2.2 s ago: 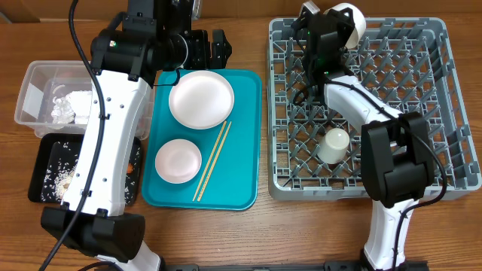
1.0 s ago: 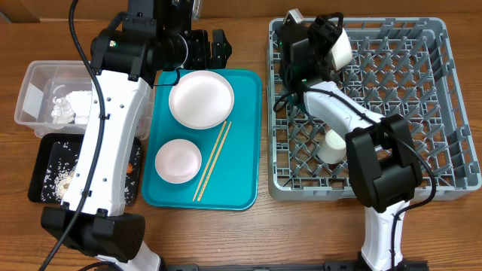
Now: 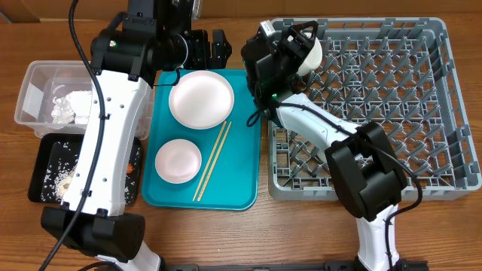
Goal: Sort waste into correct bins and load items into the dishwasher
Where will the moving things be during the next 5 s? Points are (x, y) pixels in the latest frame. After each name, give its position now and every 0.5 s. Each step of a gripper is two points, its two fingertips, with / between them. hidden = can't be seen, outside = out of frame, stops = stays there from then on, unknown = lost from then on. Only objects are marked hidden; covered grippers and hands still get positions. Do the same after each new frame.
small pink bowl: (178, 161) (178, 161) (178, 161) (178, 161) (178, 161) (178, 161) (178, 161) (178, 161) (178, 161) (194, 152) (208, 134)
robot's left gripper: (191, 53)/(230, 50) (191, 53)/(230, 50) (191, 53)/(230, 50) (191, 53)/(230, 50) (173, 79)/(213, 74) (137, 128)/(180, 122) (145, 158)/(184, 153) (142, 165)/(178, 156) (152, 165)/(184, 156) (170, 163)/(170, 163) (179, 134)/(179, 134)
robot's right gripper: (304, 49)/(316, 28) (324, 38)/(345, 18) (330, 69)/(365, 60) (282, 89)/(318, 85) (286, 109)/(323, 108) (279, 116)/(317, 115) (276, 119)/(313, 119) (274, 112)/(310, 112) (273, 111)/(310, 110) (274, 111)/(310, 111) (270, 114)/(302, 113)

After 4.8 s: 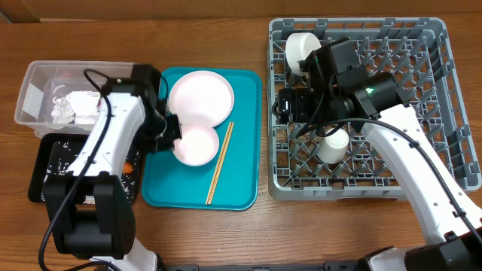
small pink bowl: (196, 144) (225, 120) (233, 123) (240, 124) (242, 122) (255, 103) (350, 51) (404, 31) (387, 50) (365, 54) (356, 63)
robot's left gripper: (173, 148)/(173, 148) (200, 123)/(200, 123) (212, 126)/(213, 126) (217, 126)/(217, 126) (221, 122)/(226, 121) (214, 105)/(243, 97) (199, 100)/(231, 93) (182, 98)/(218, 94) stops
robot's right gripper: (273, 112)/(307, 112) (254, 125)/(286, 121) (243, 124)/(270, 117) (256, 119)/(264, 118) (265, 117)/(265, 117) (280, 99)/(280, 99) (381, 53)/(381, 53) (424, 22)/(424, 22) (382, 36)/(382, 36) (363, 44)/(364, 43) (344, 58)/(357, 38)

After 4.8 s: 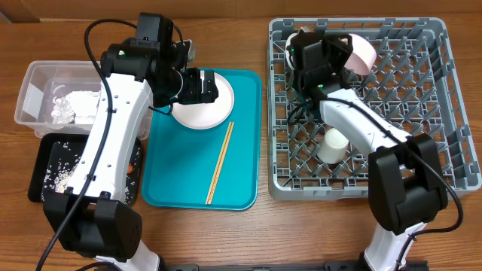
small pink bowl: (358, 54) (352, 75) (345, 84) stops
robot's left gripper: (181, 98)/(217, 93) (181, 98)/(217, 94) (181, 98)/(217, 93) (181, 98)/(217, 94) (181, 98)/(217, 93) (178, 87)/(214, 83) (108, 74)/(145, 60) (99, 78)/(137, 63) stops
robot's right gripper: (344, 51)/(349, 40) (345, 75)/(360, 50) (318, 78)/(333, 54) (302, 81)/(328, 58) (248, 88)/(275, 78) (236, 89)/(262, 87) (211, 97)/(235, 94) (221, 103)/(241, 101) (226, 105)/(237, 104) (230, 106)/(238, 105) (230, 104)/(233, 104)

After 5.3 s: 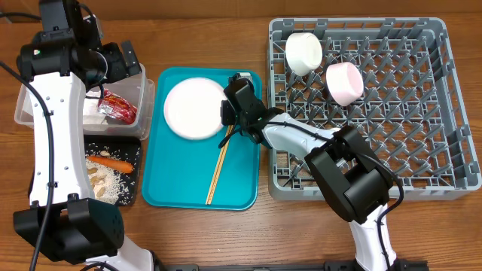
pink plate: (196, 108) (194, 111) (230, 103) (291, 93) (352, 94) (377, 118) (383, 126) (380, 123) stops
robot's right gripper: (231, 104)/(232, 104) (228, 99)/(228, 99) (226, 86)/(226, 86) (294, 63)/(294, 63) (402, 92)/(403, 92) (406, 98)/(406, 98) (402, 97)/(402, 97) (386, 96)/(391, 91) (360, 109)/(389, 82) (266, 81)/(299, 66) (183, 140)/(213, 127)

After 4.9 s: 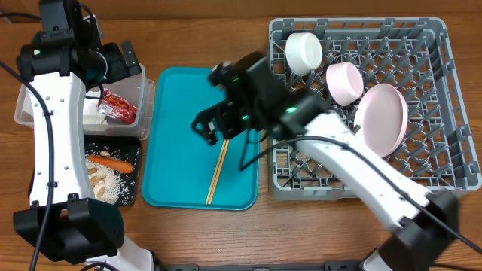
robot's right gripper: (192, 130)/(221, 114) (196, 141)/(208, 140) (215, 144)/(226, 146) (217, 145)/(228, 147) (221, 142)/(231, 143) (218, 139)/(229, 140) (216, 138)/(227, 139) (216, 140)/(227, 141) (216, 142)/(227, 144) (215, 132)/(227, 134) (215, 136)/(226, 138)

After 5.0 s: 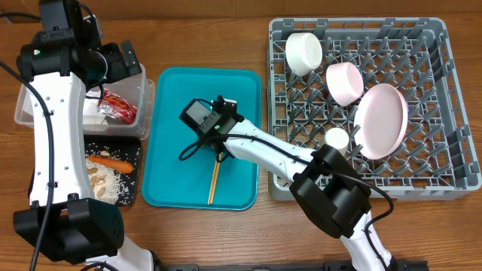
wooden chopstick: (215, 163) (215, 163) (215, 163) (215, 163) (215, 163) (215, 163) (214, 163) (201, 143) (280, 119) (308, 120) (303, 132)
robot's right gripper: (215, 136)/(226, 138) (214, 137)/(226, 139) (213, 137)/(224, 139) (212, 138)/(224, 140) (213, 143)/(225, 144) (217, 145)/(225, 146) (220, 145)/(221, 145) (203, 122)/(203, 122) (283, 94)/(283, 94) (308, 98)/(308, 98) (303, 99)/(313, 98)

